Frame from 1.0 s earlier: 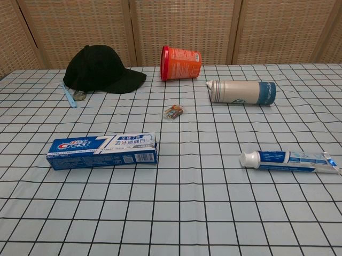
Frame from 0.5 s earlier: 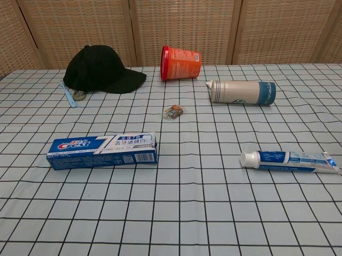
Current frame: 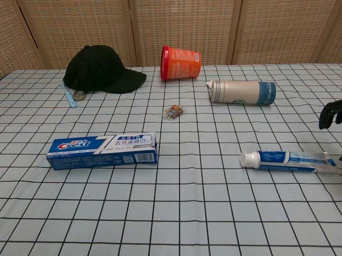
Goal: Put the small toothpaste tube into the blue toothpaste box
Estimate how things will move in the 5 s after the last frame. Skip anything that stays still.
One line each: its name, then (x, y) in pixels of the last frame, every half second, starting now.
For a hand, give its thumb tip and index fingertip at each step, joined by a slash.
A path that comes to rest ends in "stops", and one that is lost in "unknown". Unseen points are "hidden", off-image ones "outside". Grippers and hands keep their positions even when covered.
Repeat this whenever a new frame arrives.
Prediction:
small toothpaste tube: (290, 162) (290, 162) (291, 162) (292, 158) (299, 148) (308, 139) (313, 134) (316, 127) (313, 92) (309, 31) hidden
blue toothpaste box: (103, 151) (103, 151) (103, 151) (103, 151) (103, 151) (103, 151) (103, 152) (105, 145) (119, 109) (136, 76) (148, 64)
left robot hand: outside outside outside outside (17, 143)/(49, 73) (54, 153)/(86, 94) (74, 161)/(99, 118) (90, 161)/(100, 131) (106, 134)/(108, 97) (122, 109)/(121, 67) (133, 99)/(131, 55)
right robot hand: (339, 159)/(322, 128) (312, 173)/(296, 146) (305, 175)/(295, 151) (305, 170)/(298, 147) (315, 159)/(310, 136) (327, 151)/(323, 128) (333, 147)/(329, 123) (337, 140)/(333, 116) (338, 105)/(334, 78) outside outside

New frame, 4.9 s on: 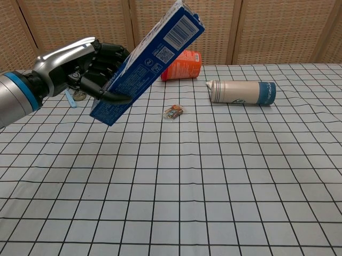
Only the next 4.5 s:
small toothpaste tube: hidden (274, 0) (267, 3) (256, 16) hidden hidden hidden hidden hidden hidden
blue toothpaste box: (146, 65) (153, 64) (160, 67) (178, 67) (194, 65) (193, 48) (184, 42) (146, 85) (114, 128) (112, 150)
left robot hand: (131, 99)/(130, 55) (138, 98)/(137, 55) (142, 101)/(143, 57) (156, 102)/(158, 57) (170, 101)/(170, 57) (176, 84)/(170, 42) (167, 76)/(159, 34) (126, 110)/(129, 68) (97, 144)/(107, 111) (94, 158)/(115, 108)

